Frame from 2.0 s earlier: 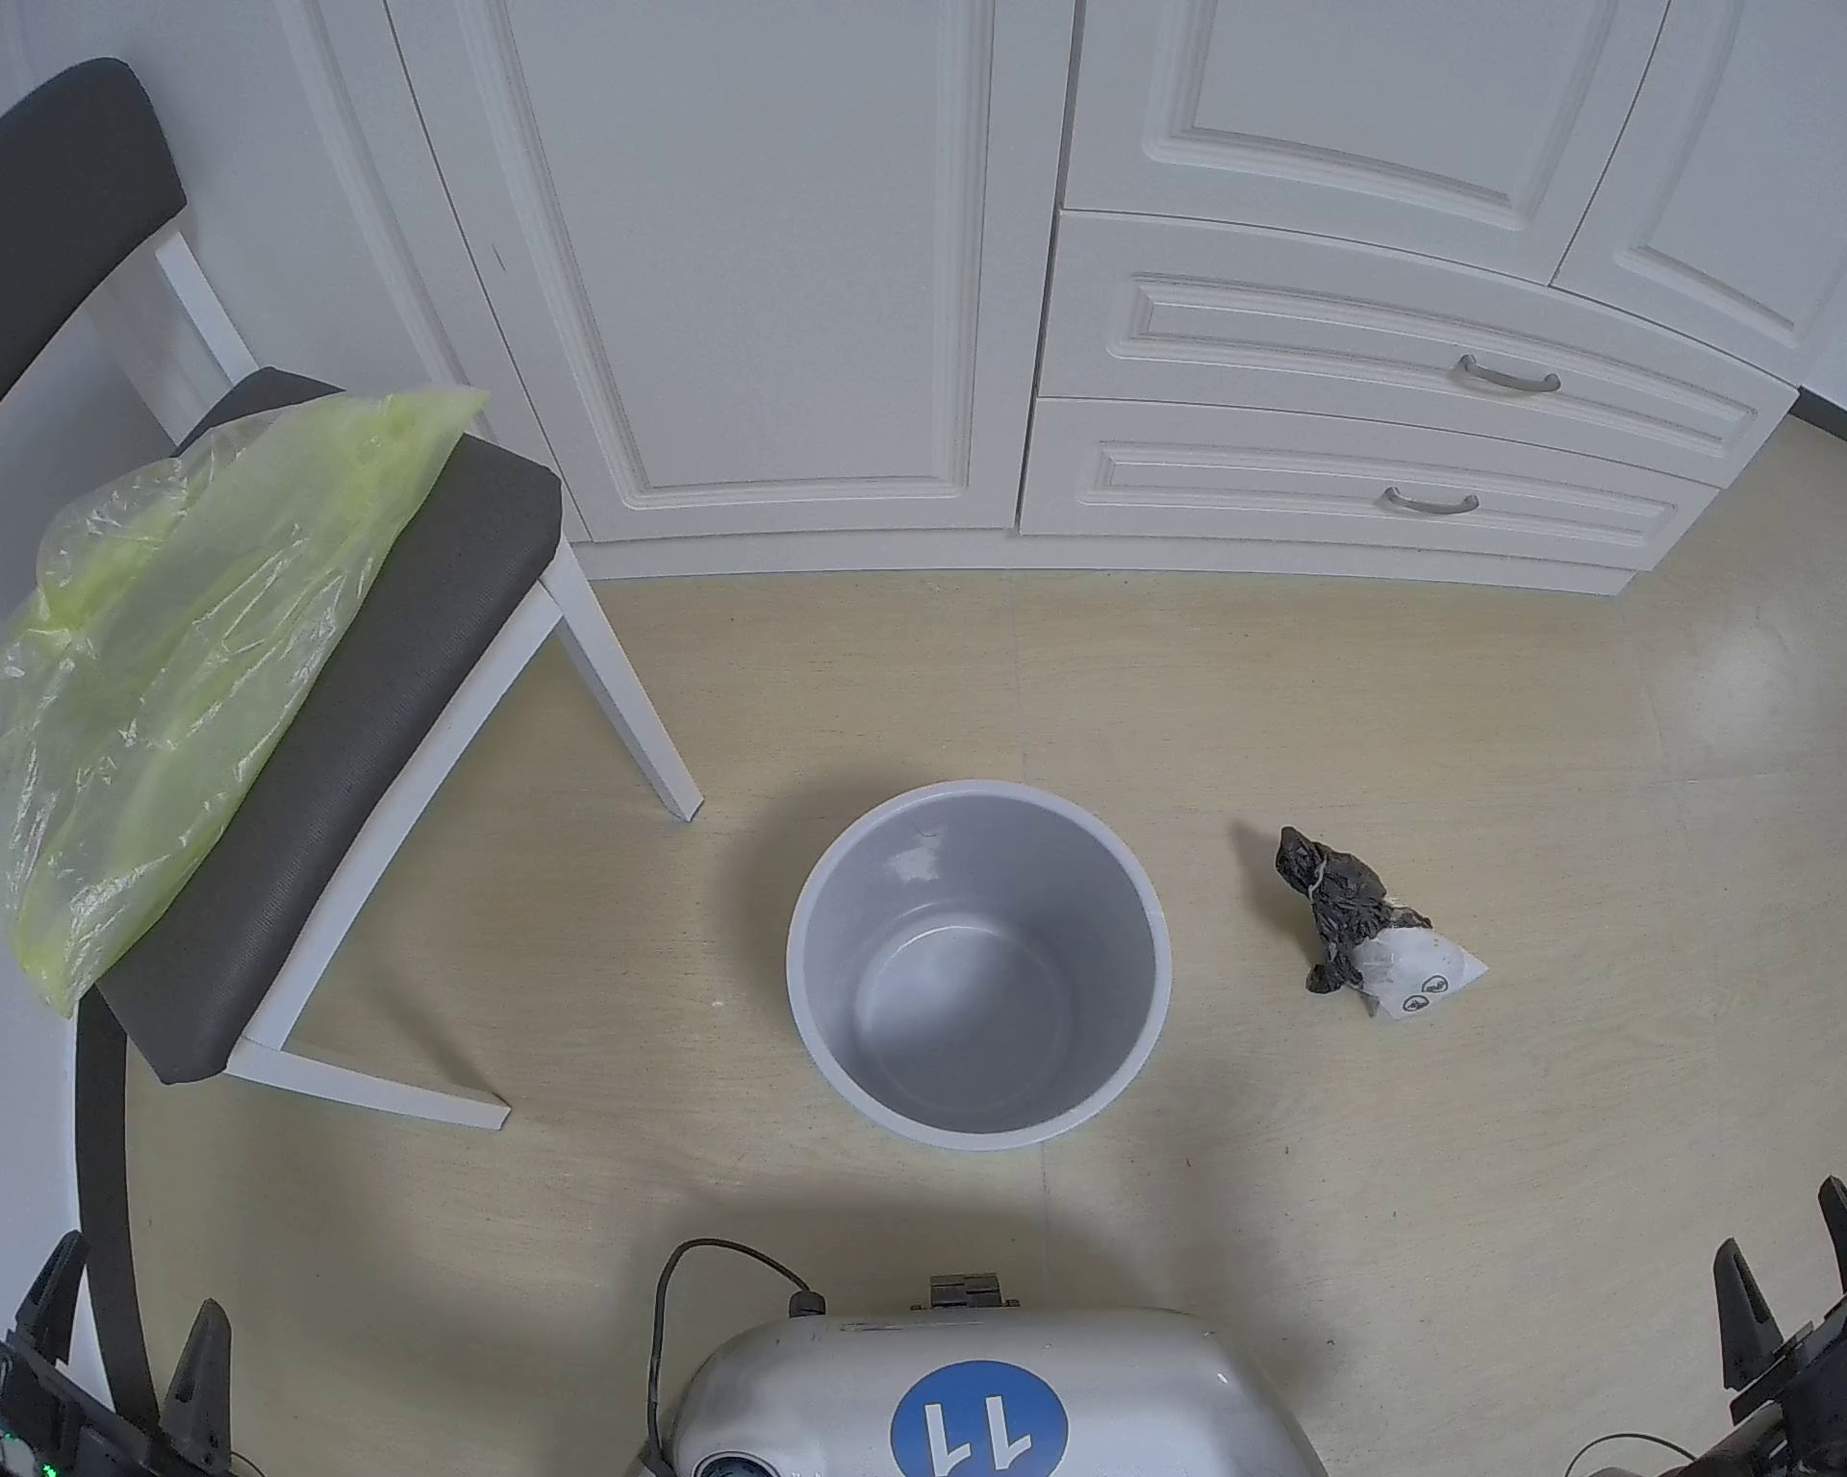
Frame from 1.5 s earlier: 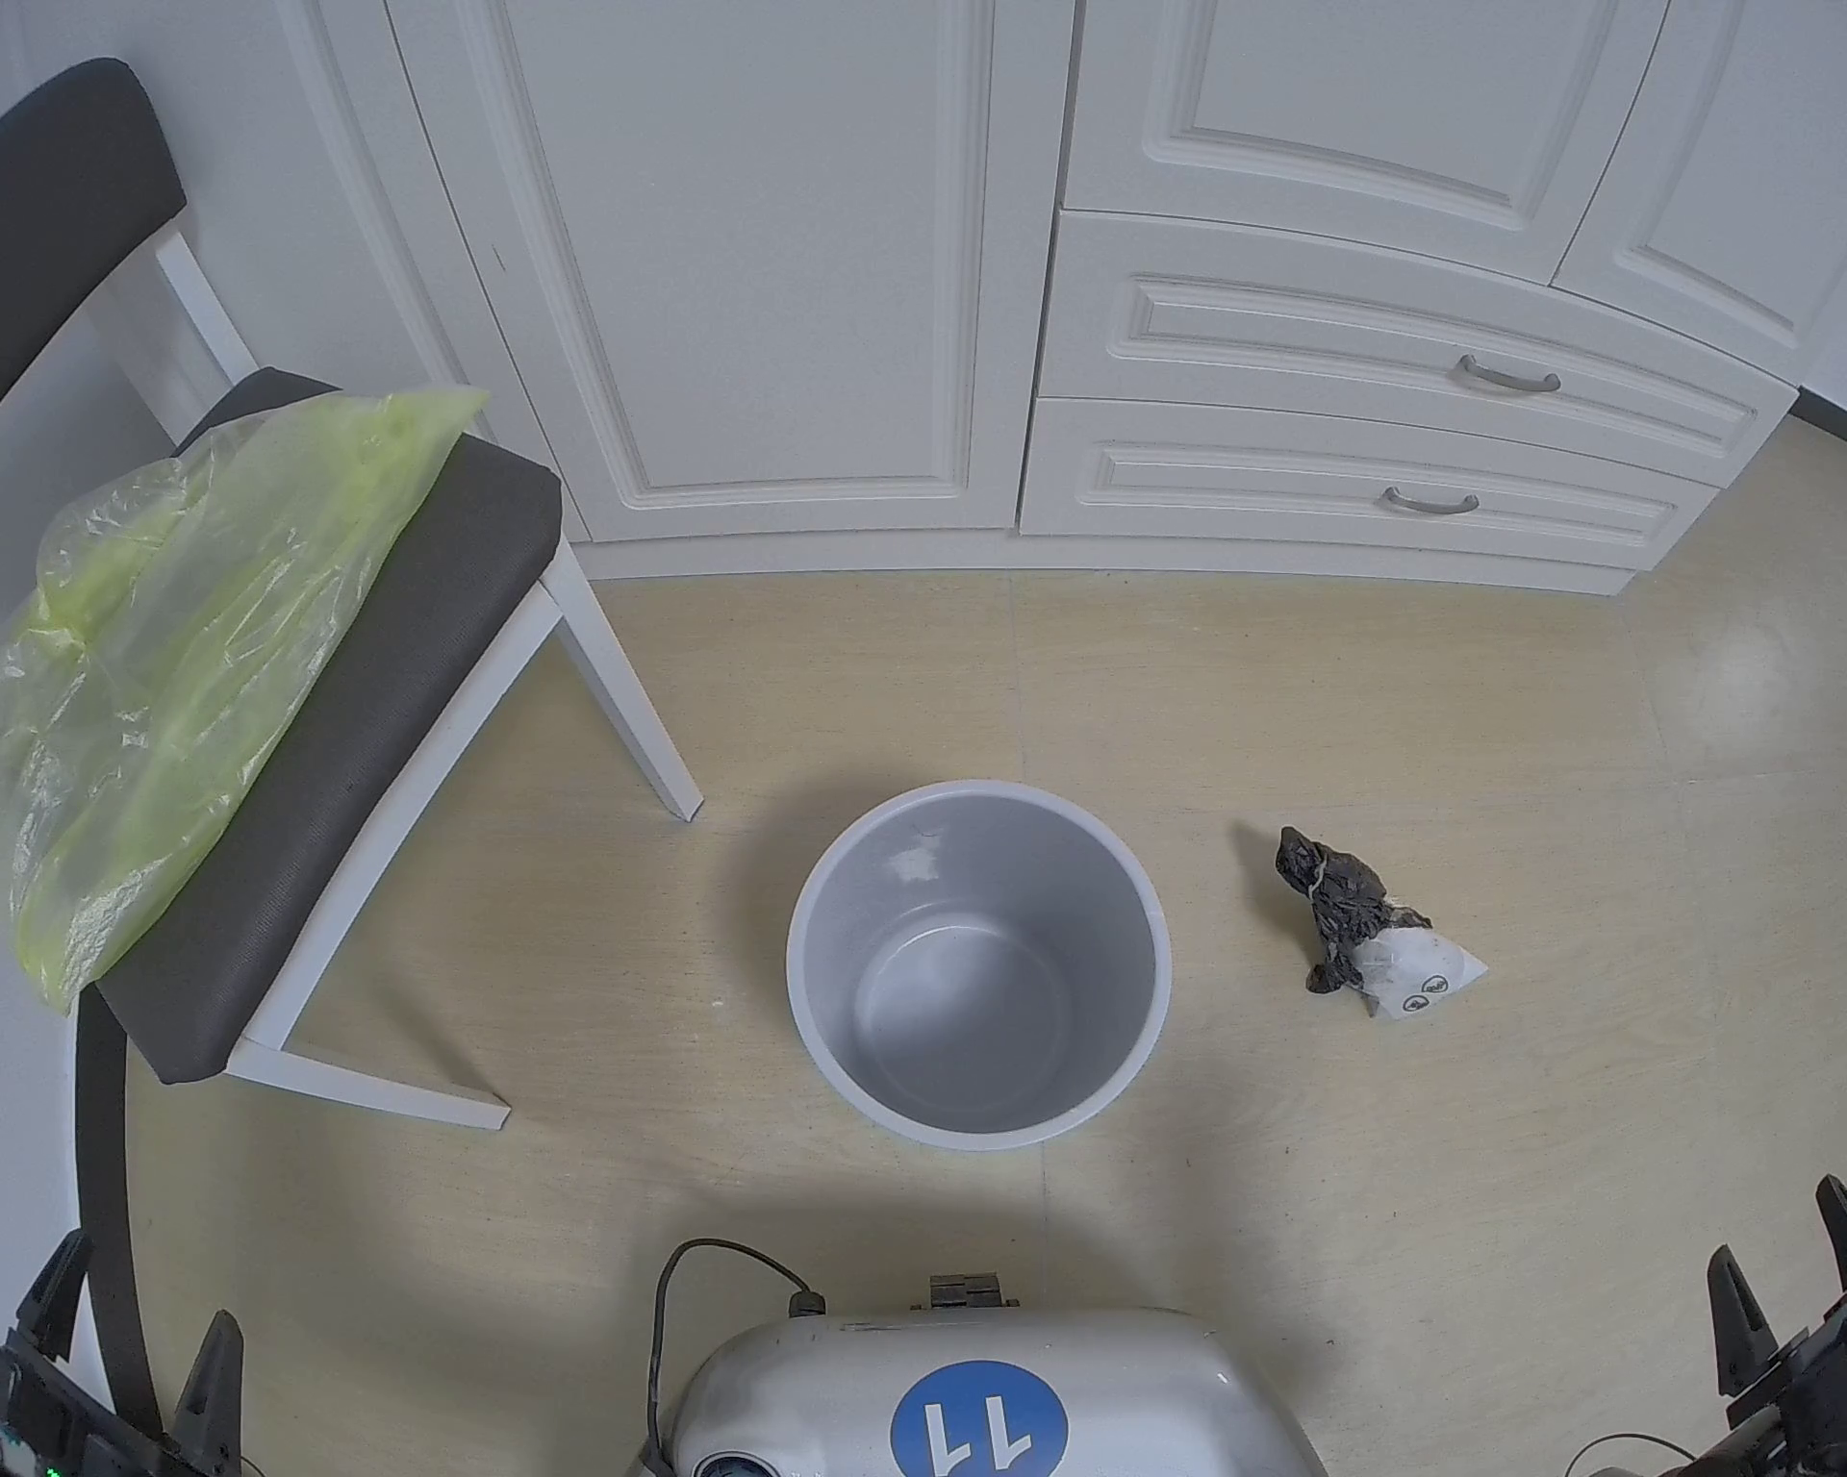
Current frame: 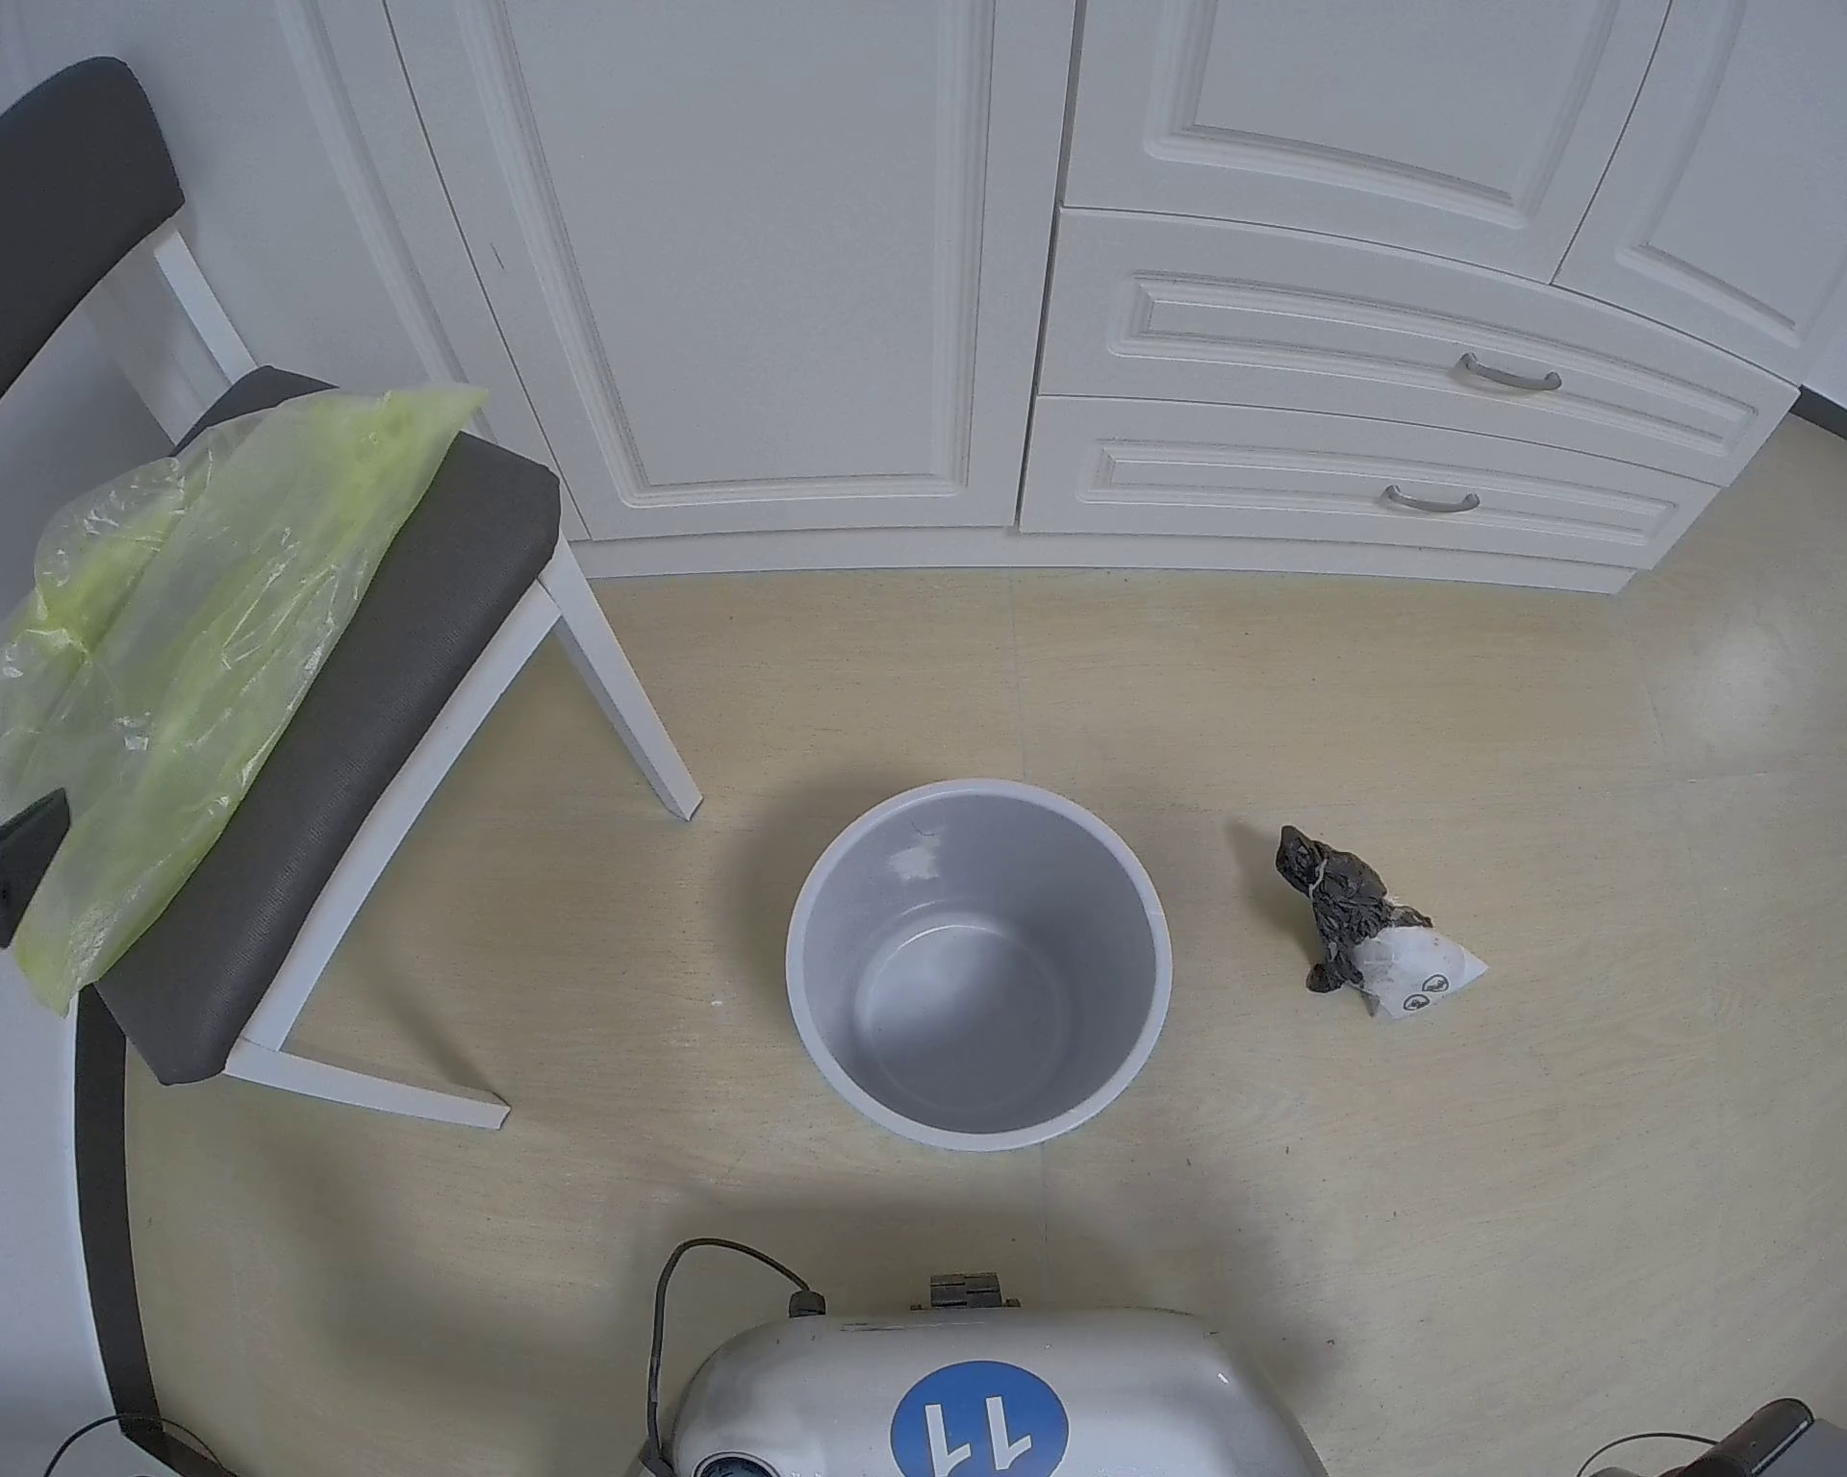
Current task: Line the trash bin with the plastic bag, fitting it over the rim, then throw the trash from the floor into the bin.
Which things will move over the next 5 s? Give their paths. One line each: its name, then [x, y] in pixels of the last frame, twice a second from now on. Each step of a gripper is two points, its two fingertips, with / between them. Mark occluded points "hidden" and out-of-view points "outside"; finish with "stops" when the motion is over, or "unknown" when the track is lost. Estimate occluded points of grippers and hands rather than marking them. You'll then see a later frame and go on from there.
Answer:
yellow translucent plastic bag: [202, 652] [201, 649] [199, 647] [198, 645] [193, 636] [190, 618] [191, 617] [193, 602] [195, 586] [194, 589] [190, 603]
robot's left gripper: outside/[59, 804] outside/[70, 845] outside/[72, 977] outside/[51, 995] outside/[17, 893] outside/[4, 820] outside/[22, 838] outside/[53, 910] outside/[35, 837] outside outside/[13, 796]
robot's right gripper: outside [1780, 874]/outside [1746, 905]/[1840, 871] [1708, 943]/[1806, 899] [1700, 955]/[1799, 905] [1683, 985]/[1781, 921] [1676, 996]/[1775, 929] [1659, 1031]/[1762, 953] [1656, 1035]/[1758, 955] stops

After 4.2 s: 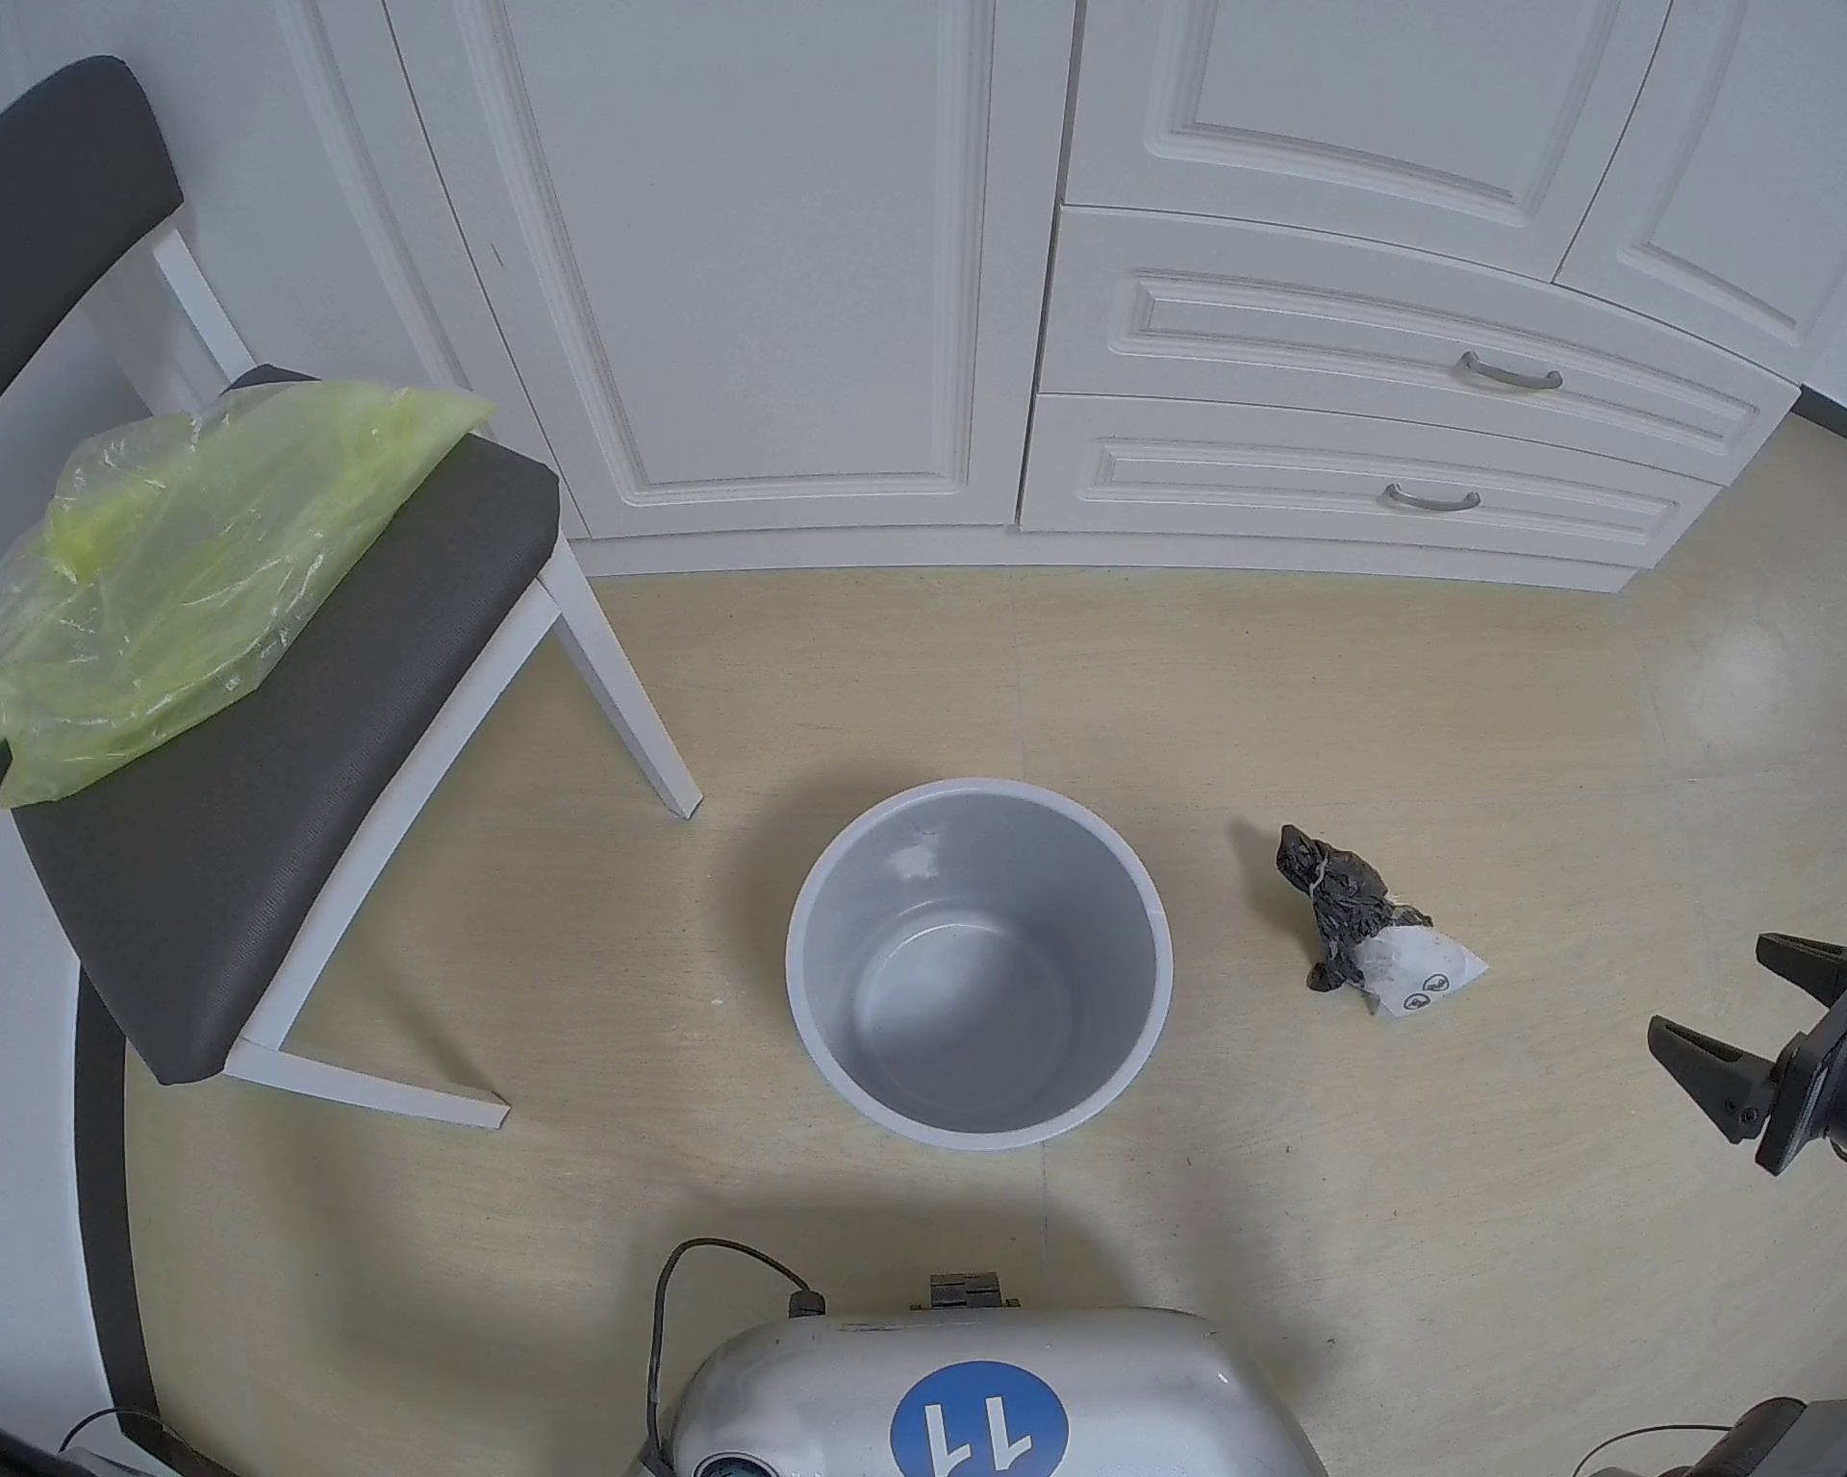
robot's left gripper: outside outside outside/[19, 817] outside/[34, 840] outside/[33, 809] outside outside/[62, 758] [43, 777]/[141, 852] outside/[95, 751] outside/[70, 761] outside/[85, 834]
robot's right gripper: [1656, 1034]/[1759, 953] [1653, 1037]/[1756, 955] [1647, 1049]/[1750, 964] [1637, 1059]/[1741, 973] [1633, 1061]/[1738, 974] [1631, 1069]/[1737, 975] [1631, 1078]/[1736, 980] [1618, 1094]/[1724, 992] [1605, 1104]/[1712, 1002] stops

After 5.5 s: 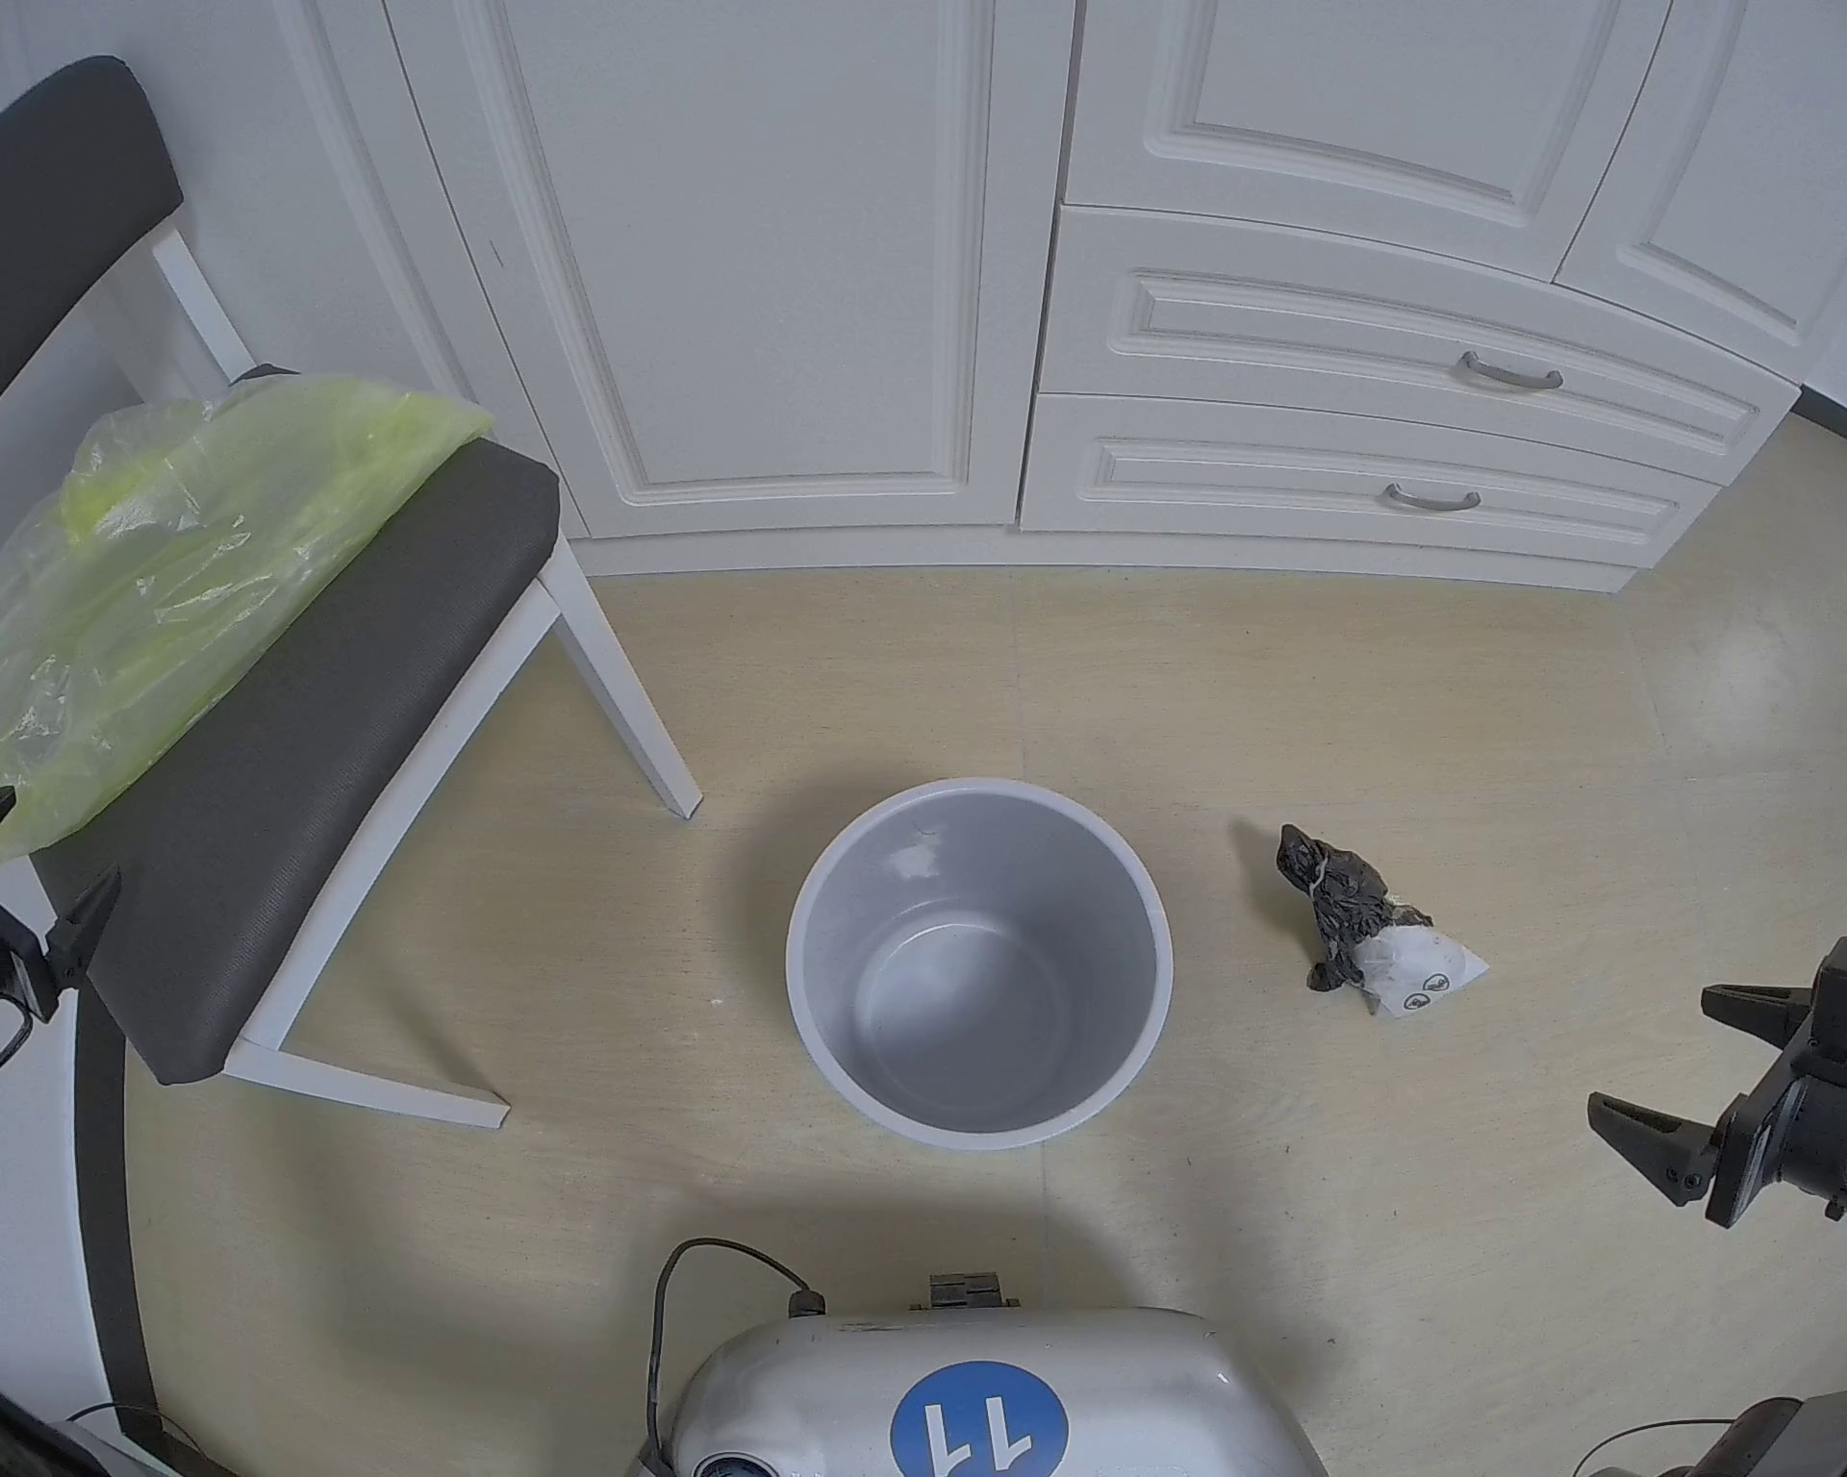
robot's left gripper: [8, 801]/[109, 872] outside/[100, 845] outside/[92, 788] outside/[69, 699] outside/[78, 724] outside/[100, 765] [23, 640]/[131, 704] [47, 547]/[149, 603] [60, 584]/[162, 664] [53, 609]/[156, 693] [103, 609]/[144, 643]
robot's right gripper: [1596, 1110]/[1704, 1007] [1596, 1108]/[1704, 1006] [1601, 1104]/[1709, 1001] [1606, 1096]/[1713, 994] [1606, 1096]/[1713, 994] [1607, 1095]/[1714, 993] [1638, 1066]/[1741, 963] [1665, 1038]/[1764, 933] stops

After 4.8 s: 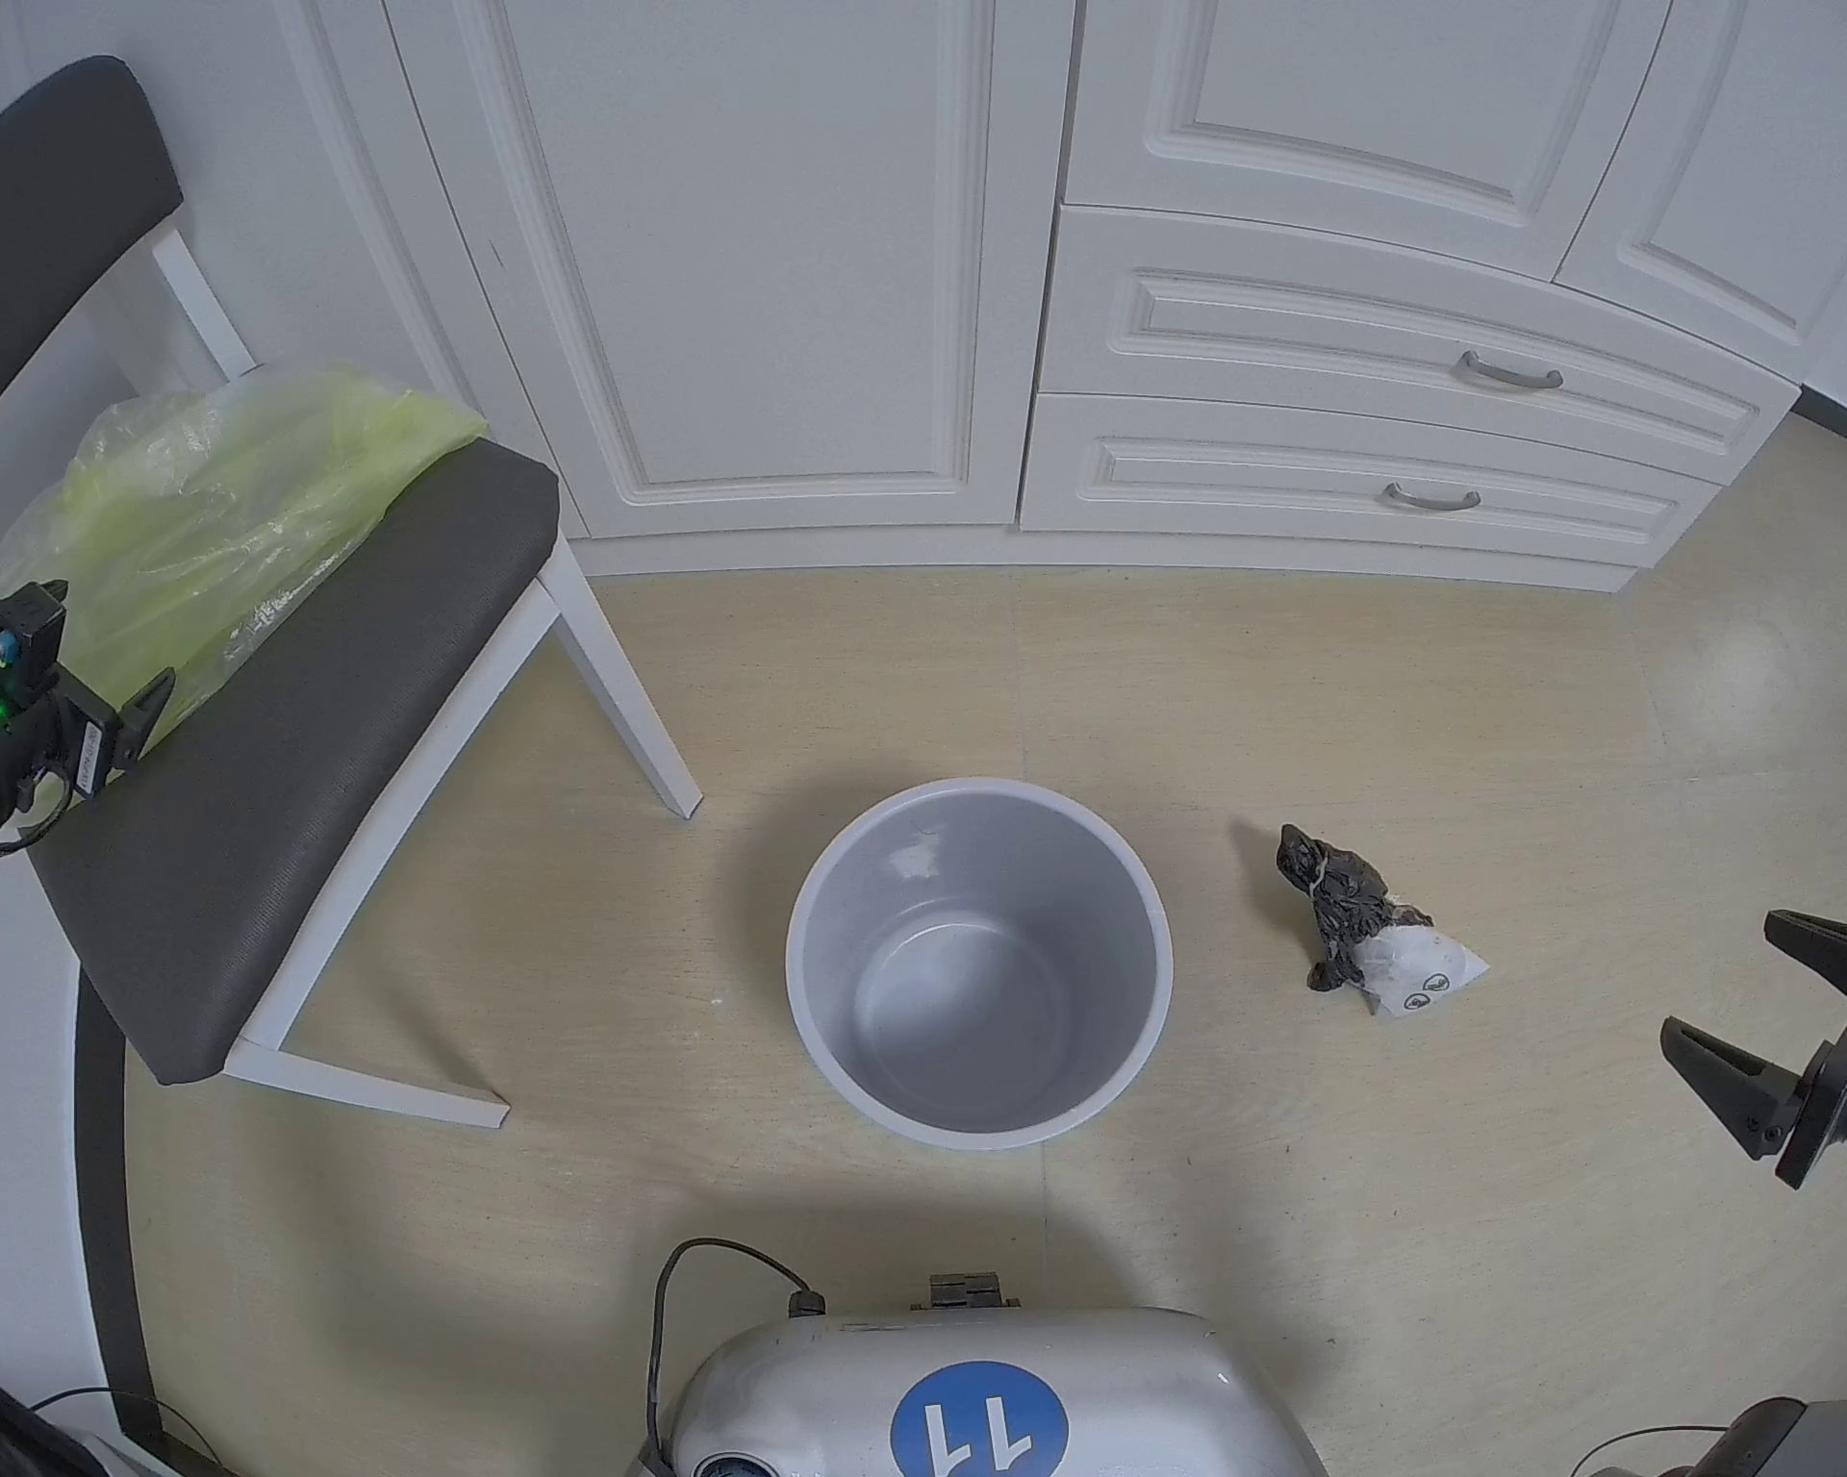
yellow translucent plastic bag: [190, 568] [216, 576] [289, 578] [433, 574] [553, 523] [638, 402] [664, 398] [626, 470] [631, 506] [707, 531] [881, 597]
robot's left gripper: [59, 595]/[162, 677] [122, 621]/[128, 625] [207, 614]/[214, 615] [308, 393]/[316, 390] [382, 165]/[389, 155] [385, 59]/[392, 47] outside outside outside outside [592, 369]/[603, 362]
robot's right gripper: [1669, 1036]/[1768, 932] [1671, 1035]/[1769, 931] [1669, 1003]/[1767, 904] [1589, 928]/[1678, 878] [1331, 1021]/[1442, 981] [1152, 868]/[1261, 895] [955, 842]/[1087, 879] [805, 771]/[950, 818] [773, 759]/[921, 805] [880, 809]/[888, 811] [1073, 770]/[1081, 771]

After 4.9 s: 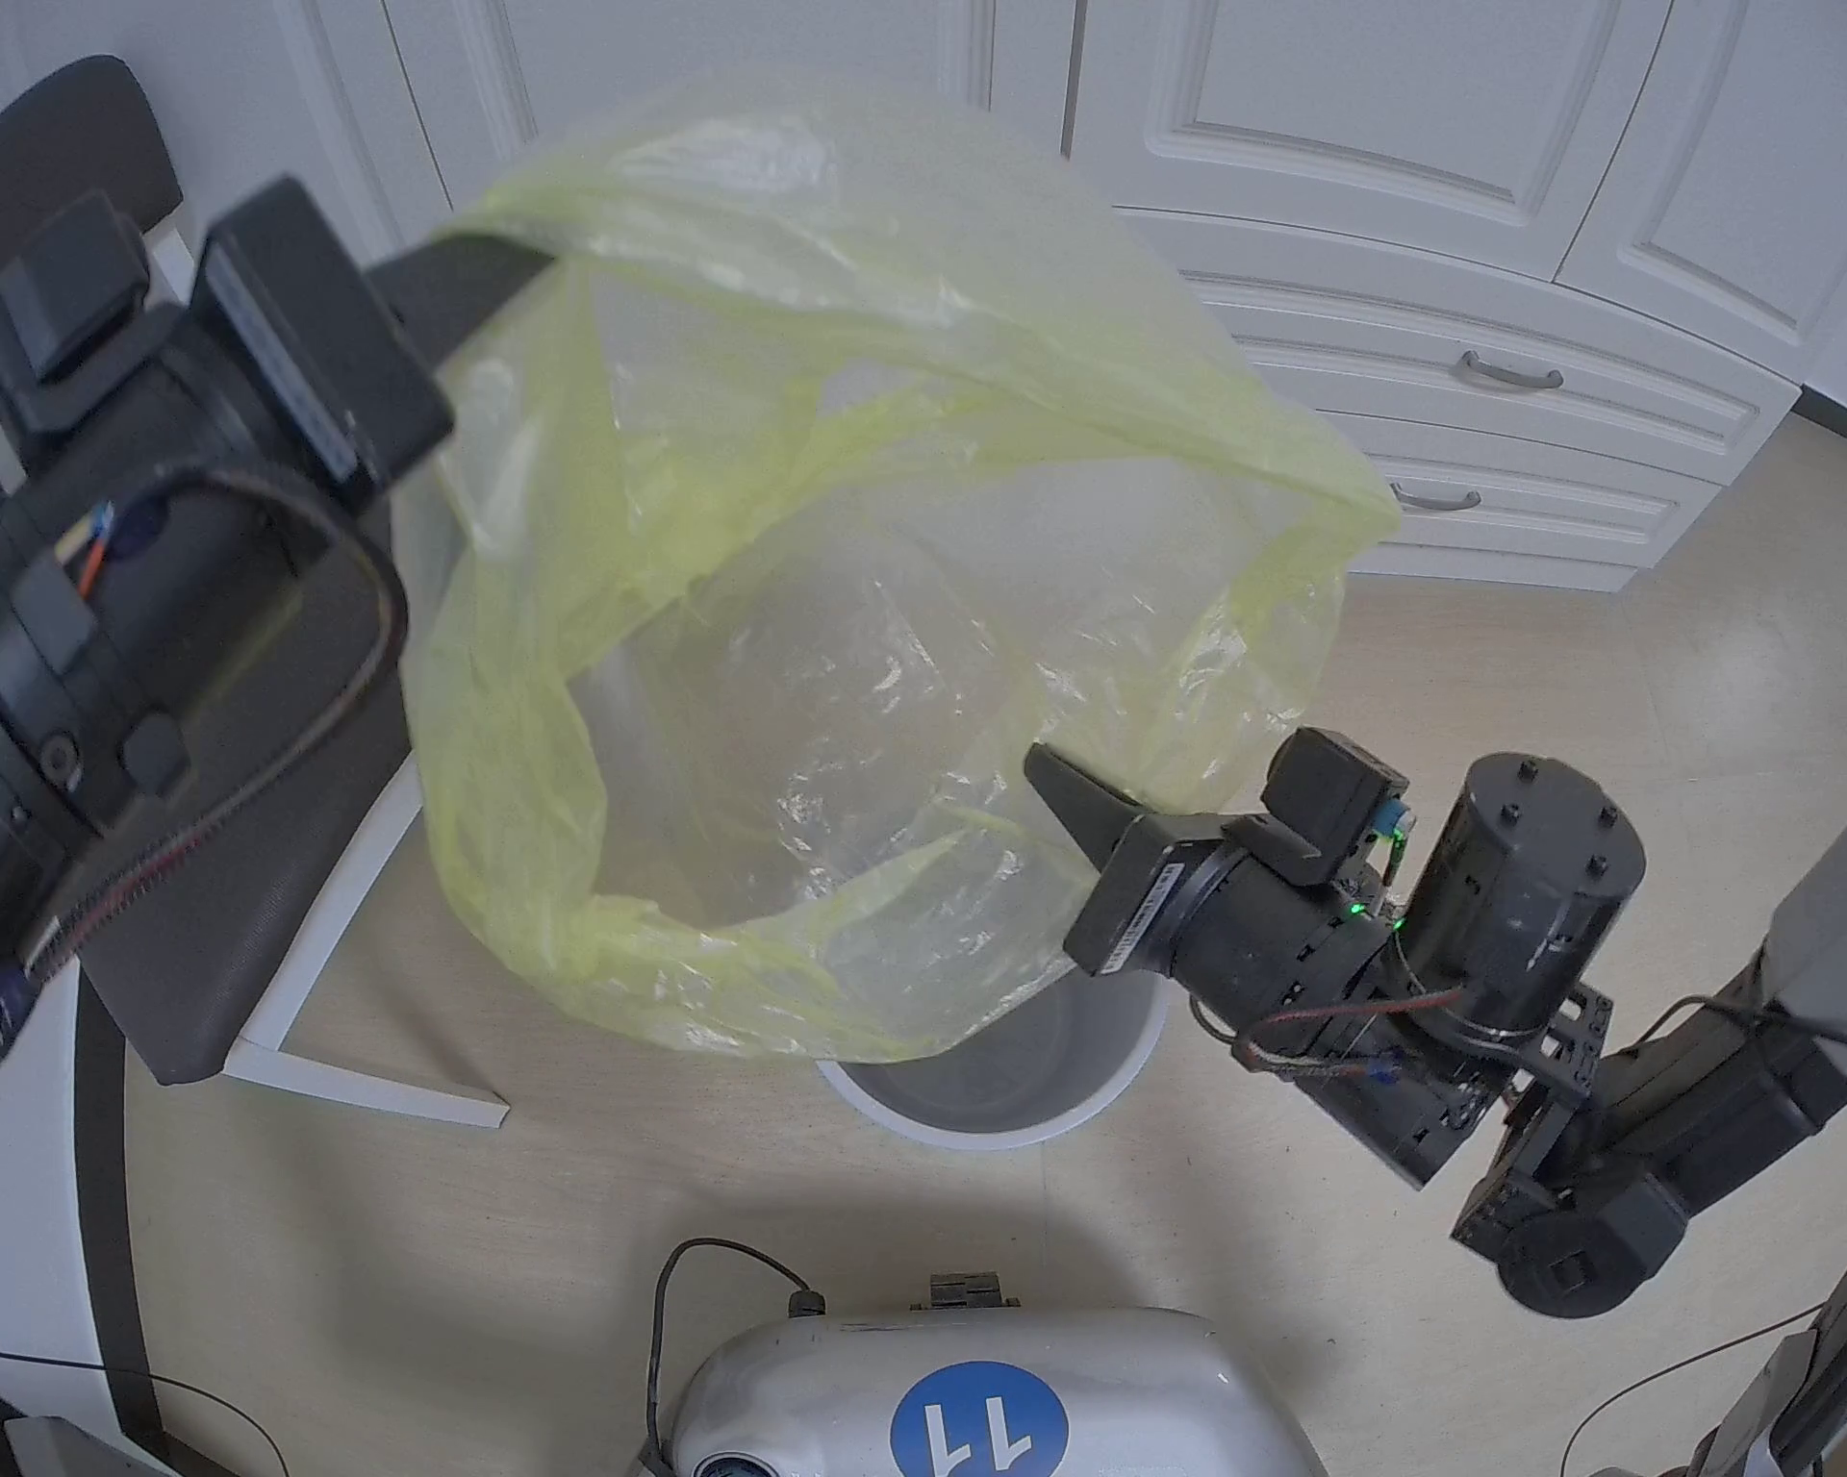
yellow translucent plastic bag: [869, 565] [929, 724] [1016, 770] [1033, 851] [1053, 854] [1061, 868] [1068, 883] [1056, 901] [1031, 922] [1006, 943] [1002, 948]
robot's left gripper: [559, 241]/[570, 231] [594, 629]/[605, 628] [670, 656]/[681, 655] [695, 716]/[705, 715] [747, 664]/[757, 663] [825, 635]/[833, 632] [864, 751]/[873, 750] [807, 869]/[816, 869] [740, 854]/[749, 854] [778, 893]/[786, 893] [729, 841]/[737, 841]
robot's right gripper: [1034, 769]/[1042, 770] [1235, 709]/[1243, 711] [1295, 770]/[1303, 769] [1327, 910]/[1334, 906] [1302, 940]/[1309, 936] [1279, 824]/[1286, 822] [1247, 904]/[1254, 901] [1193, 981]/[1199, 978] [1191, 1046]/[1198, 1044] [1172, 1013]/[1179, 1011] [1222, 995]/[1230, 993]

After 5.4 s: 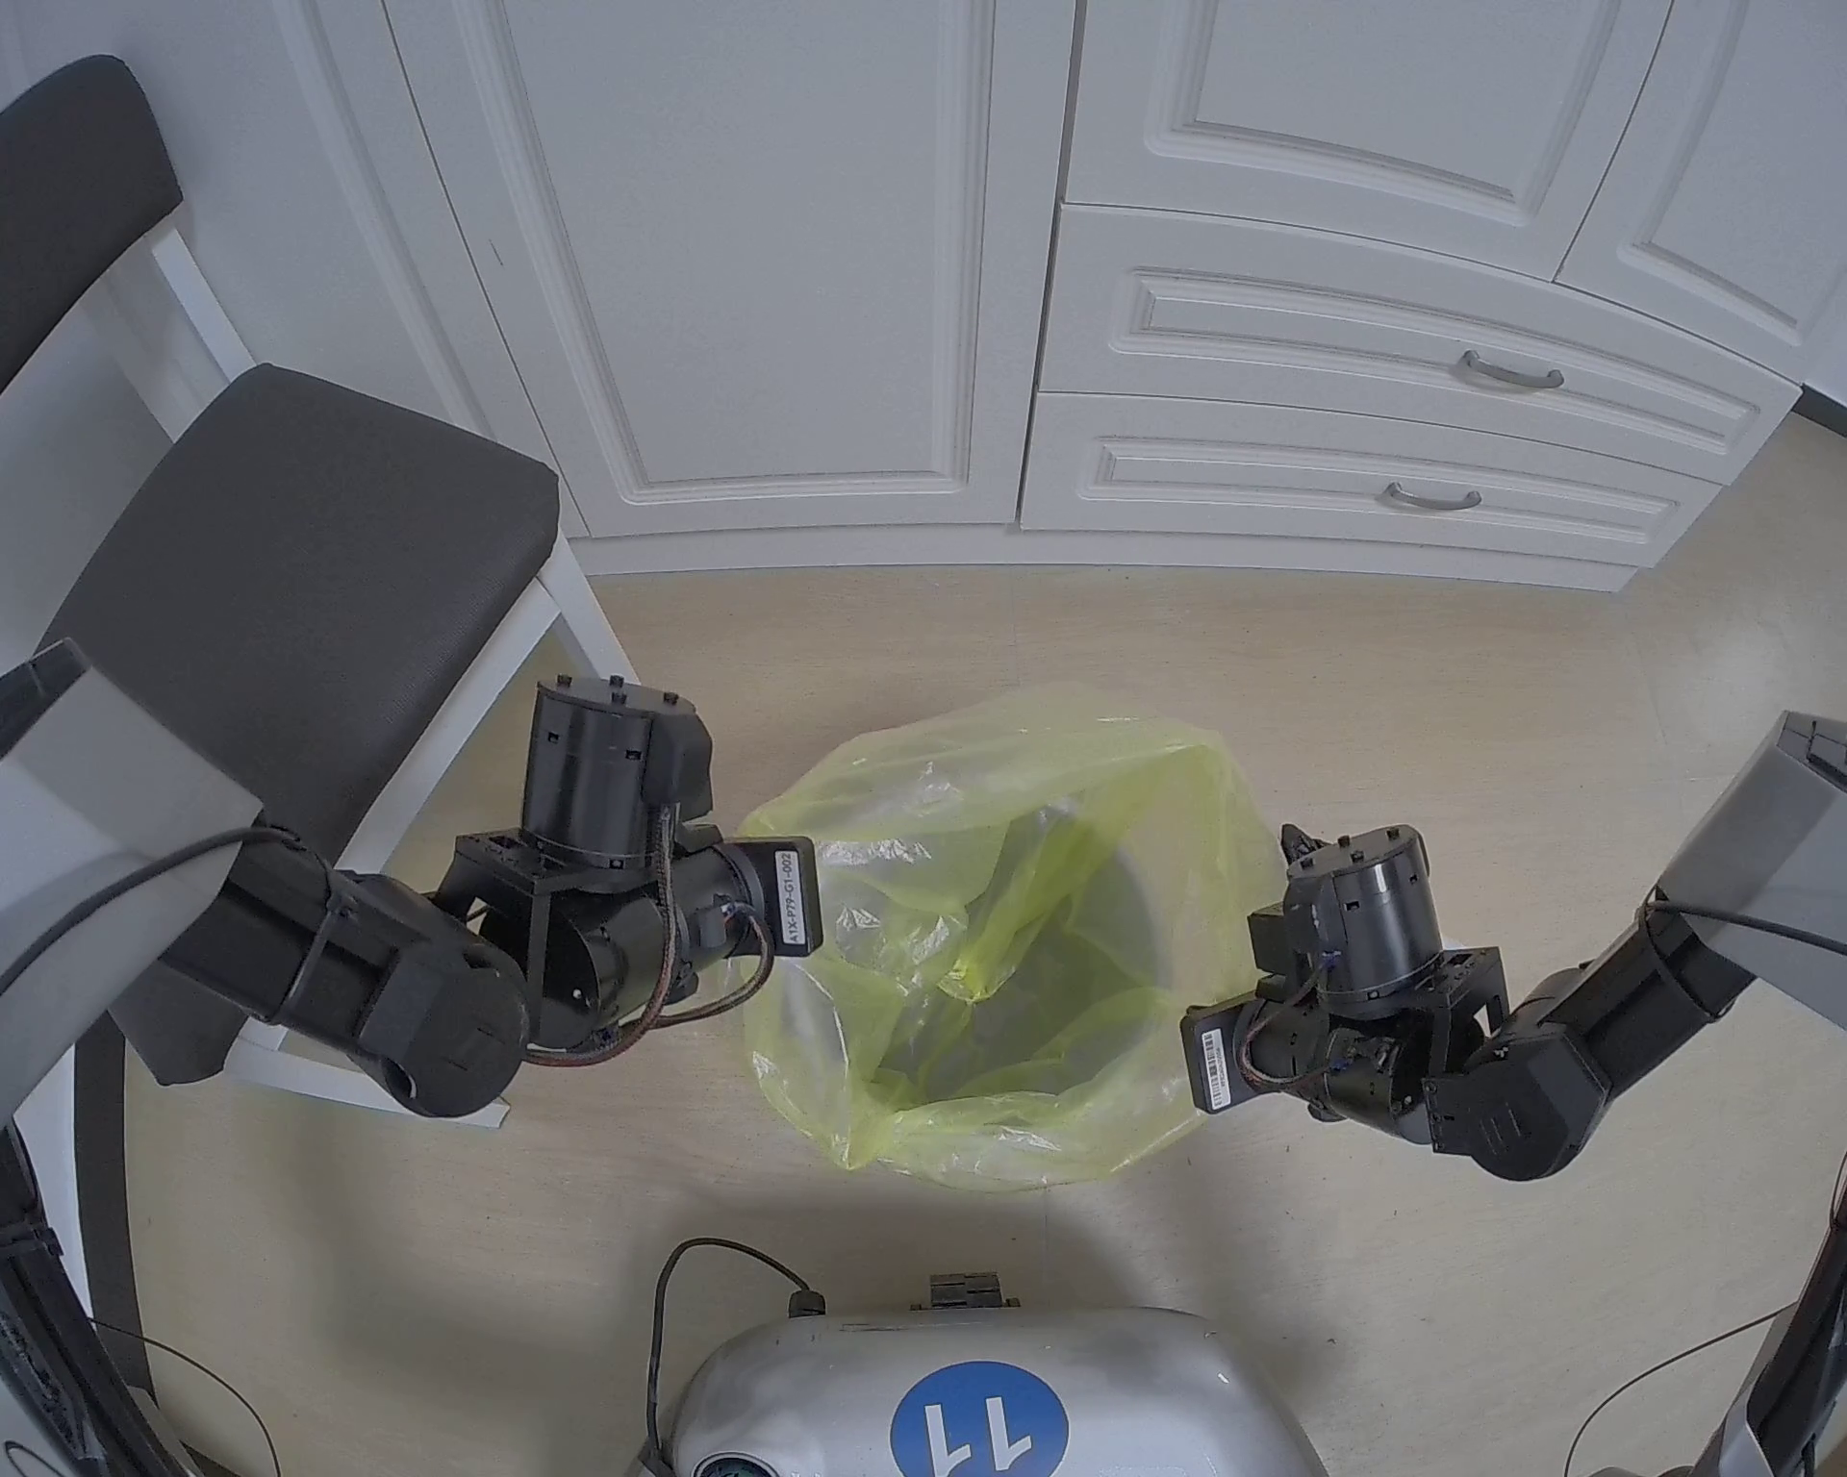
yellow translucent plastic bag: [1010, 943] [1007, 963] [1004, 955] [987, 981] [982, 986] [976, 991] [939, 959] [944, 962] stops
robot's left gripper: [779, 864]/[787, 864] [772, 880]/[781, 880] [758, 868]/[767, 868] [654, 908]/[663, 910] [649, 925]/[658, 928] [683, 917]/[691, 919] [646, 824]/[654, 825] [673, 820]/[682, 820] [703, 793]/[711, 794] [698, 799]/[706, 799] [686, 797]/[693, 797]
robot's right gripper: [1198, 1019]/[1225, 1009] [1164, 1080]/[1297, 1012] [1206, 1044]/[1213, 1041] [1292, 1043]/[1298, 1038] [1303, 1065]/[1309, 1059] [1252, 1075]/[1258, 1071] [1201, 1038]/[1207, 1034] [1182, 1068]/[1245, 1024] [1143, 1112]/[1270, 1005] [1101, 999]/[1242, 924] [1095, 954]/[1227, 891]

